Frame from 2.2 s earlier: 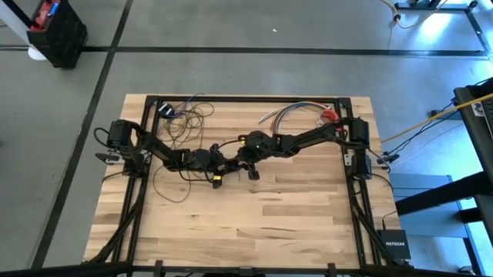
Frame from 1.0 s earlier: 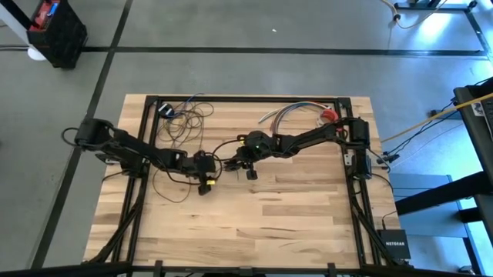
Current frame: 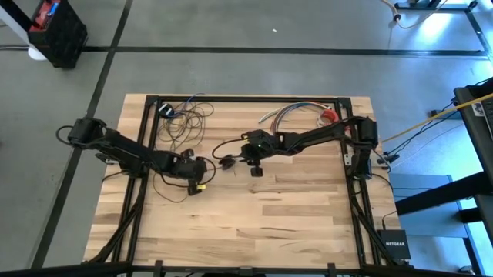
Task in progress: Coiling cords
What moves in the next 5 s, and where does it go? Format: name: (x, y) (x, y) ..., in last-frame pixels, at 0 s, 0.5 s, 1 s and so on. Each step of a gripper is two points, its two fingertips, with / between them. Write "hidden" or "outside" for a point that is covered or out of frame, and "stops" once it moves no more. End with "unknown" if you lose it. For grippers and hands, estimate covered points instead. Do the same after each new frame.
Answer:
black spool: (227, 162) (225, 162) (224, 162) (224, 162) (224, 161) (224, 158) (225, 153) (225, 145) (226, 138) (229, 133) (232, 128)
robot's left gripper: (203, 173)/(203, 173) (200, 176)/(200, 176) (202, 173)/(204, 178) (211, 160)/(214, 169) (215, 155)/(218, 161) (217, 156)/(219, 162) (215, 162)/(217, 169) (221, 156)/(223, 163) (221, 143)/(225, 149) (221, 147)/(221, 147) (218, 147)/(218, 147)
robot's right gripper: (239, 162)/(239, 157) (241, 162)/(241, 158) (240, 165)/(239, 154) (238, 166)/(237, 154) (231, 171)/(229, 161) (229, 164)/(229, 163) (232, 150)/(232, 150) (233, 140)/(233, 140) (233, 139)/(233, 139) (232, 133)/(232, 133) (242, 130)/(242, 130)

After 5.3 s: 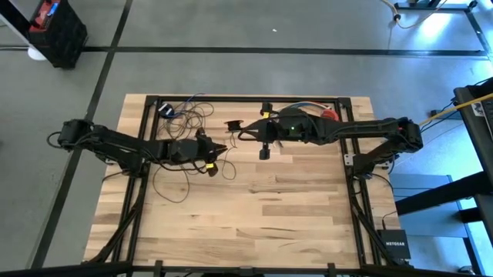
black spool: (234, 125) (234, 126) (233, 126) (232, 128) (240, 131) (239, 143) (233, 152) (231, 156) (231, 158) (232, 160) (234, 161)
robot's left gripper: (226, 147)/(227, 148) (229, 139)/(232, 148) (230, 134)/(233, 141) (230, 139)/(230, 139) (226, 139)/(226, 139) (221, 150)/(221, 150) (224, 153)/(224, 154) (229, 151)/(229, 152) stops
robot's right gripper: (242, 130)/(242, 130) (242, 129)/(242, 129) (241, 131)/(241, 131) (240, 131)/(240, 131) (248, 133)/(248, 133) (248, 145)/(248, 145) (243, 155)/(243, 155) (236, 158)/(236, 158) (239, 162)/(239, 162) (237, 168)/(237, 168) (238, 162)/(238, 158)

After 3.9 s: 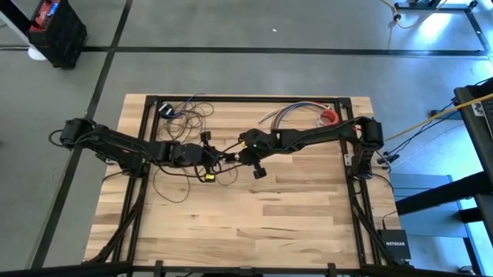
robot's left gripper: (228, 154)/(228, 154) (230, 149)/(230, 149) (229, 152)/(229, 152) (229, 152)/(229, 153) (229, 152)/(229, 153) (229, 152)/(229, 153) (229, 152)/(229, 153) (230, 152)/(230, 152) (232, 150)/(232, 151) (232, 144)/(233, 145) (234, 147)/(234, 147)
robot's right gripper: (238, 162)/(238, 162) (238, 168)/(238, 168) (237, 160)/(237, 159) (253, 160)/(251, 150) (248, 168)/(247, 157) (245, 161)/(246, 150) (246, 163)/(247, 152) (245, 164)/(246, 153) (243, 166)/(244, 155) (241, 164)/(244, 154) (241, 159)/(243, 149)

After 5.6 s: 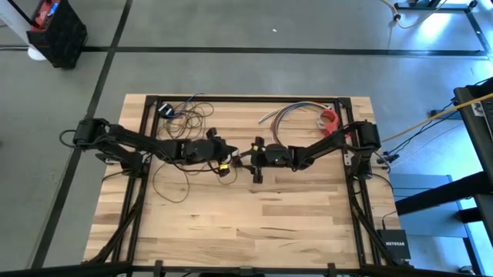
black spool: (236, 160) (239, 158) (238, 157) (236, 156) (238, 154) (240, 150) (241, 151) (240, 153) (236, 152) (228, 150) (227, 144)
robot's left gripper: (236, 148)/(236, 148) (237, 147)/(237, 148) (237, 148)/(237, 148) (237, 148)/(237, 148) (234, 149)/(234, 150) (224, 152)/(225, 152) (226, 150)/(226, 151) (225, 146)/(226, 152) (218, 147)/(221, 156) (217, 150)/(220, 158) (206, 142)/(210, 150)
robot's right gripper: (239, 164)/(240, 154) (242, 161)/(244, 151) (242, 160)/(243, 153) (244, 156)/(244, 155) (244, 153)/(244, 153) (249, 148)/(249, 148) (247, 148)/(247, 148) (247, 152)/(247, 152) (243, 150)/(243, 150) (236, 147)/(236, 147) (235, 142)/(235, 142)

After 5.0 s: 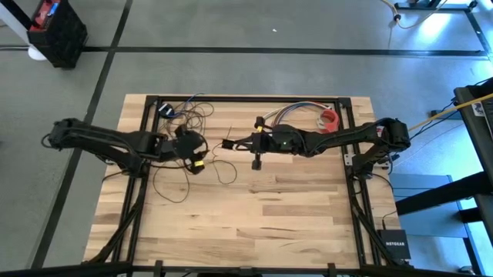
black spool: (227, 144) (226, 140) (226, 140) (225, 142) (226, 144) (237, 143) (250, 142) (256, 142) (256, 143) (253, 149) (254, 147)
robot's left gripper: (206, 142)/(210, 150) (212, 153)/(216, 161) (215, 150)/(220, 158) (218, 151)/(219, 152) (220, 150)/(220, 151) (228, 151)/(228, 152) (225, 152)/(226, 153) stops
robot's right gripper: (235, 142)/(235, 142) (235, 138)/(235, 138) (235, 138)/(235, 138) (234, 140)/(234, 140) (231, 139)/(231, 139) (230, 138)/(230, 138) (248, 142)/(248, 140) (263, 141)/(265, 132) (251, 150)/(250, 140) (252, 144)/(252, 138) (256, 144)/(256, 137)

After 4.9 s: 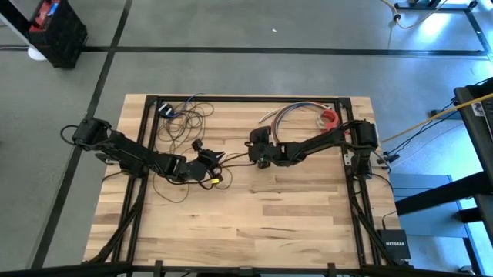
black spool: (254, 147) (254, 147) (254, 147) (253, 147) (253, 148) (252, 148) (251, 151) (251, 152) (249, 150) (246, 156) (244, 160)
robot's left gripper: (224, 153)/(225, 153) (224, 153)/(225, 154) (224, 154)/(225, 155) (229, 161)/(229, 162) (234, 162)/(237, 173) (250, 159)/(253, 167) (246, 153)/(247, 154) (232, 150)/(232, 150) (231, 156)/(231, 157) (235, 151)/(238, 158) (241, 150)/(244, 158)
robot's right gripper: (255, 144)/(255, 138) (259, 140)/(259, 136) (258, 135)/(258, 134) (256, 144)/(256, 144) (257, 146)/(257, 146) (256, 145)/(256, 145) (256, 145)/(256, 145) (251, 149)/(251, 149) (252, 146)/(252, 146) (250, 155)/(250, 155) (248, 157)/(248, 157)

